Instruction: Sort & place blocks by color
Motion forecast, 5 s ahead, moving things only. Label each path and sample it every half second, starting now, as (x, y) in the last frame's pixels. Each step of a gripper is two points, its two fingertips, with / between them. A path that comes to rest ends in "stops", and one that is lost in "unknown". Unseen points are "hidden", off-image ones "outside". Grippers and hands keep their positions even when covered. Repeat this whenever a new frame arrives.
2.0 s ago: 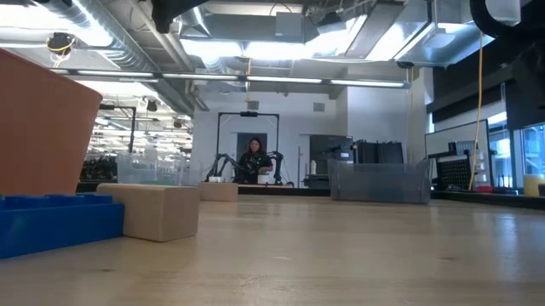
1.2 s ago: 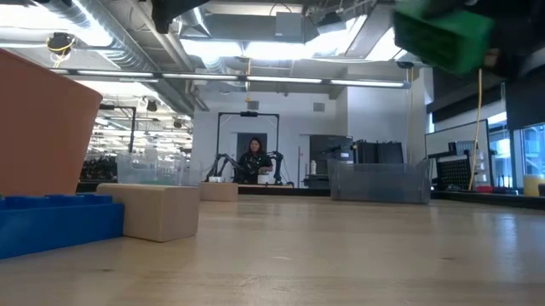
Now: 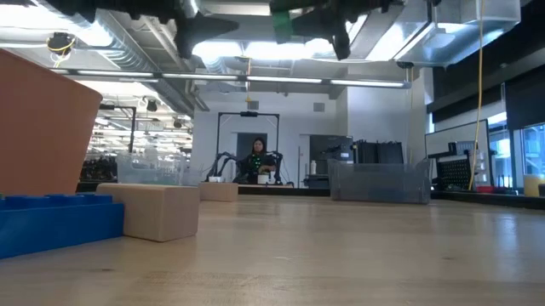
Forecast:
green toy brick: (282, 14) (279, 16) (277, 16) (277, 16) (276, 39) (227, 140) (191, 210) stops
robot's left gripper: (239, 25)/outside (268, 26)/outside (281, 26)/outside (279, 16)/outside (277, 1)/(277, 0) (245, 2)/(245, 2) (236, 13)/(236, 13) stops
robot's right gripper: (272, 13)/(278, 29) (270, 16)/(271, 30) (269, 15)/(271, 29) (270, 18)/(271, 32) (269, 12)/(271, 32) (287, 12)/(291, 45) (295, 30)/(291, 68) (273, 80)/(290, 133) (197, 112)/(200, 115) (176, 141)/(176, 141) (212, 179)/(212, 179)

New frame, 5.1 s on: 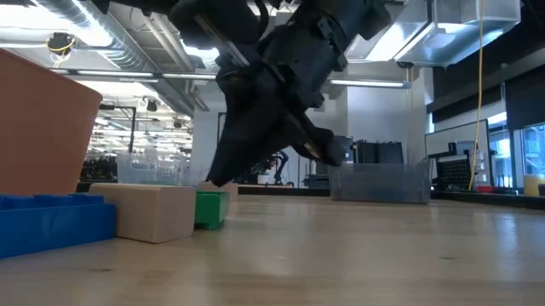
green toy brick: (191, 210) (191, 210) (191, 210) (191, 210) (191, 210) (191, 210) (191, 210) (191, 210) (285, 210) (309, 211) (313, 211)
robot's left gripper: (236, 14)/(236, 11) (236, 14)/(236, 10) (236, 14)/(236, 11) (237, 16)/(237, 13) (238, 21)/outside (264, 36)/(268, 5) (186, 63)/(178, 36) (160, 203)/(160, 203) (252, 209)/(252, 209) (258, 131)/(258, 131) (248, 25)/(248, 25)
robot's right gripper: (218, 183)/(218, 183) (304, 189)/(304, 189) (320, 150)/(320, 150) (300, 84)/(300, 84) (360, 85)/(360, 85) (399, 73)/(399, 73) (399, 70)/(399, 70) (397, 71)/(397, 71) (396, 69)/(396, 69) (397, 60)/(397, 60) (364, 11)/(362, 44)

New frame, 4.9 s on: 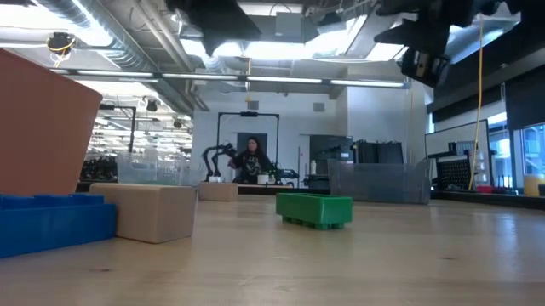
green toy brick: (313, 211) (313, 211) (313, 211) (313, 211) (314, 211) (316, 209) (318, 207) (318, 207) (318, 207) (318, 207) (338, 202)
robot's left gripper: (259, 35)/(259, 35) (221, 10)/(221, 10) (218, 4)/(218, 4) (218, 6)/(218, 6) (220, 9)/(220, 9) (220, 11)/(220, 11) (220, 13)/(220, 13) (220, 14)/(220, 14) stops
robot's right gripper: (376, 21)/(374, 44) (312, 101)/(327, 124) (293, 158)/(332, 183) (303, 191)/(345, 211) (307, 211)/(349, 226) (310, 213)/(348, 223) (322, 217)/(350, 219) (326, 221)/(340, 216) (326, 221)/(336, 215) (327, 221)/(335, 215) (340, 216)/(344, 212)

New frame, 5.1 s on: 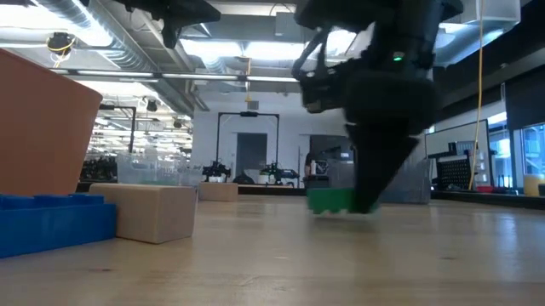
green toy brick: (342, 201) (327, 156) (311, 112) (293, 62) (284, 76) (267, 86) (265, 84) (263, 84) (249, 77) (227, 64) (199, 41)
robot's left gripper: (221, 17)/(221, 17) (214, 25)/(215, 16) (194, 22)/(195, 1) (205, 39)/(204, 14) (231, 81)/(240, 54) (246, 98)/(257, 70) (252, 101)/(263, 73) (255, 92)/(260, 81) (252, 103)/(256, 94) (236, 87)/(239, 78) (197, 33)/(199, 26)
robot's right gripper: (354, 211)/(355, 207) (384, 168)/(388, 173) (317, 104)/(324, 116) (291, 66)/(298, 81) (288, 84)/(293, 90) (275, 95)/(280, 100) (272, 92)/(276, 98) (271, 92)/(275, 97) (292, 75)/(300, 90) (356, 101)/(357, 110) (327, 25)/(340, 69)

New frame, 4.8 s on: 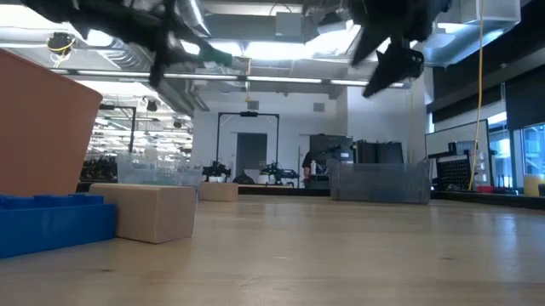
green toy brick: (213, 56) (182, 59) (167, 125) (164, 170) (168, 177) stops
tan wooden block: (218, 191) (218, 191) (218, 191) (218, 191) (218, 191) (218, 191) (218, 191) (218, 191) (217, 191) (219, 131) hidden
robot's left gripper: (210, 57)/(213, 49) (175, 57)/(179, 53) (161, 140)/(166, 140) (157, 155)/(169, 156) (202, 86)/(212, 73) (212, 27)/(217, 4) (225, 102)/(219, 95) (227, 171)/(216, 176) (224, 193)/(215, 197) (228, 153)/(227, 153) outside
robot's right gripper: (351, 70)/(364, 98) outside/(318, 37) outside/(320, 44) outside/(321, 46) outside/(321, 46) outside/(321, 45) outside/(317, 38) outside/(317, 39) outside/(318, 40) outside/(318, 40) outside/(315, 34)

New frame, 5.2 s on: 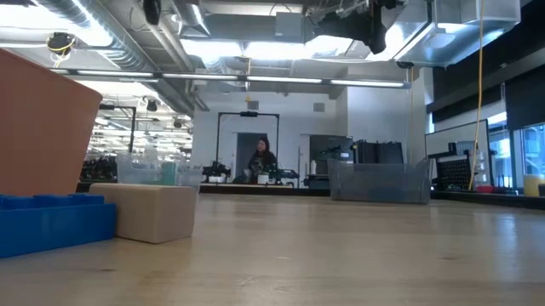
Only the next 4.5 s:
tan wooden block: hidden (190, 3) (204, 2) hidden hidden hidden hidden hidden hidden hidden
robot's left gripper: outside outside outside outside outside outside outside (171, 57)/(188, 41) (179, 138)/(206, 133) (176, 162)/(205, 159)
robot's right gripper: outside/(314, 33) outside/(311, 25) outside/(309, 21) outside/(309, 22) outside/(310, 25) outside/(311, 28) stops

